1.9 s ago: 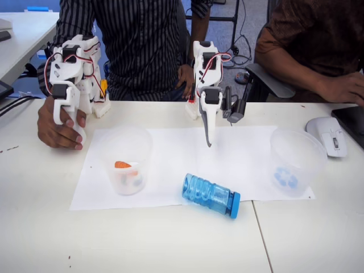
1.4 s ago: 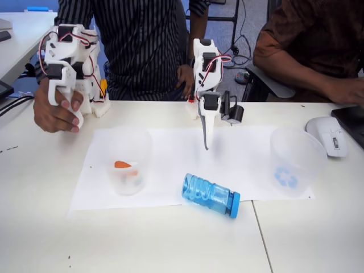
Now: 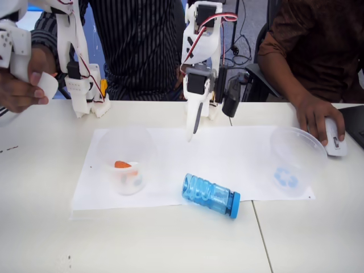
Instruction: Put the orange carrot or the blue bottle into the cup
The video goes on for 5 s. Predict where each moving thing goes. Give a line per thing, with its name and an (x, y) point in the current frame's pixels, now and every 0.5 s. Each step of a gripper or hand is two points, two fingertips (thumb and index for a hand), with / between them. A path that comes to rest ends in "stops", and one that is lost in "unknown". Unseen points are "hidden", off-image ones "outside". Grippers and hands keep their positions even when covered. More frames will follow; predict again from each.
robot gripper: (189, 142)/(194, 134) (197, 160)/(202, 145) (193, 174)/(201, 155) (192, 186)/(200, 164) (187, 195)/(196, 171) (185, 204)/(196, 176) (185, 213)/(197, 181) (185, 214)/(197, 183) (188, 207)/(197, 183) (189, 205)/(198, 183) (191, 205)/(199, 183)
hand (striped shirt, holding the controller) on the left: (35, 82)/(3, 80) (43, 94)/(1, 96) (42, 111)/(1, 115) (42, 126)/(1, 140) (42, 138)/(0, 156) (42, 147)/(0, 168) (44, 155)/(4, 178) (44, 156)/(7, 177) (42, 154)/(22, 173) (41, 148)/(23, 164) (40, 141)/(19, 155)
hand (brown shirt) on the right: (342, 139)/(324, 144) (341, 139)/(324, 144) (341, 139)/(323, 144) (341, 129)/(329, 140) (342, 135)/(328, 143) (343, 138)/(327, 145) (343, 140)/(326, 147) stops

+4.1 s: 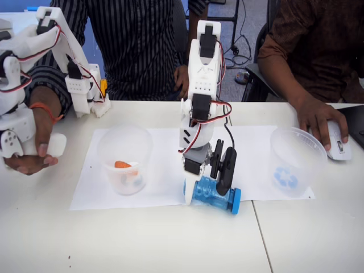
blue plastic bottle: (212, 193) (214, 193) (215, 193) (216, 190) (220, 164) (243, 131) (279, 102) (301, 95) (304, 100) (300, 119) (298, 128)
robot gripper: (188, 205)/(197, 183) (190, 205)/(198, 183) (191, 205)/(200, 183) (191, 202)/(200, 178) (192, 176)/(200, 155) (217, 146)/(219, 128) (257, 121)/(250, 106) (292, 117)/(272, 105) (297, 122)/(275, 110) (292, 143)/(272, 128) (289, 151)/(270, 135)
hand (striped shirt, holding the controller) on the left: (42, 154)/(25, 172) (41, 147)/(22, 163) (39, 140)/(19, 154) (35, 122)/(12, 132) (33, 81)/(9, 80) (55, 51)/(36, 43) (90, 36)/(80, 23) (116, 48)/(115, 38) (121, 57)/(122, 58) (124, 70)/(126, 80) (124, 77)/(126, 90)

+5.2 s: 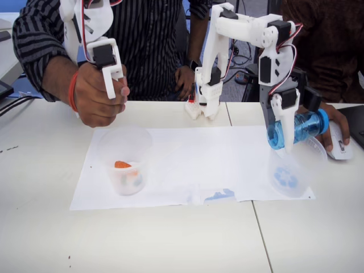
blue plastic bottle: (297, 129) (297, 130) (294, 135) (294, 137) (296, 135) (295, 135) (295, 135) (294, 135) (294, 139) (293, 149) (292, 157)
robot gripper: (288, 152)/(270, 136) (288, 153)/(270, 137) (284, 159)/(267, 142) (284, 161)/(267, 143) (287, 159)/(269, 142) (286, 159)/(269, 142) (286, 160)/(268, 142) (286, 160)/(268, 142) (287, 159)/(269, 144) (291, 158)/(270, 144) (290, 147)/(267, 136)
hand (striped shirt, holding the controller) on the left: (124, 78)/(126, 92) (124, 80)/(126, 94) (122, 84)/(122, 96) (122, 80)/(123, 91) (125, 71)/(127, 82) (125, 69)/(128, 81) (125, 68)/(128, 79) (125, 68)/(129, 79) (124, 68)/(128, 77) (121, 65)/(123, 61) (115, 57)/(114, 43)
hand (brown shirt) on the right: (347, 143)/(329, 150) (346, 142)/(331, 149) (344, 140)/(333, 148) (344, 139)/(333, 149) (344, 139)/(332, 150) (343, 138)/(333, 149) (343, 137)/(334, 148) (347, 143)/(334, 149) (344, 140)/(334, 149) (342, 137)/(334, 149) (342, 136)/(333, 148)

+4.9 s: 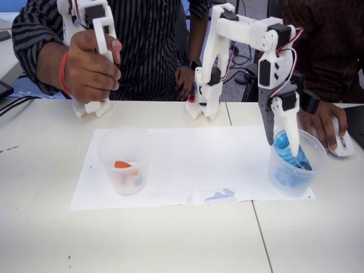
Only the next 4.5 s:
robot gripper: (295, 157)/(271, 145) (272, 105)/(252, 101) (248, 54)/(233, 58) (231, 38)/(221, 47) (223, 74)/(218, 82) (218, 105)/(213, 111) (213, 137)/(207, 141) (209, 151)/(205, 153) (207, 153)/(205, 153) (206, 153)/(205, 154)
hand (striped shirt, holding the controller) on the left: (118, 61)/(118, 46) (102, 43)/(96, 29) (86, 26)/(74, 12) (76, 30)/(61, 9) (77, 61)/(62, 35) (79, 84)/(65, 68) (81, 108)/(69, 101) (82, 118)/(74, 117) (84, 119)/(77, 121) (86, 120)/(78, 123)
middle hand (striped shirt, wristwatch): (176, 89)/(180, 99) (176, 89)/(180, 98) (176, 88)/(180, 97) (176, 88)/(180, 97) (176, 88)/(180, 97) (175, 88)/(179, 97) (175, 88)/(179, 97) (174, 87)/(179, 96) (124, 53)/(122, 49) outside
hand (brown shirt) on the right: (342, 135)/(333, 148) (343, 139)/(333, 148) (345, 143)/(333, 148) (346, 145)/(333, 148) (346, 144)/(333, 148) (344, 140)/(332, 148) (343, 137)/(332, 148) (344, 142)/(332, 148) (346, 143)/(332, 148) (345, 141)/(332, 149)

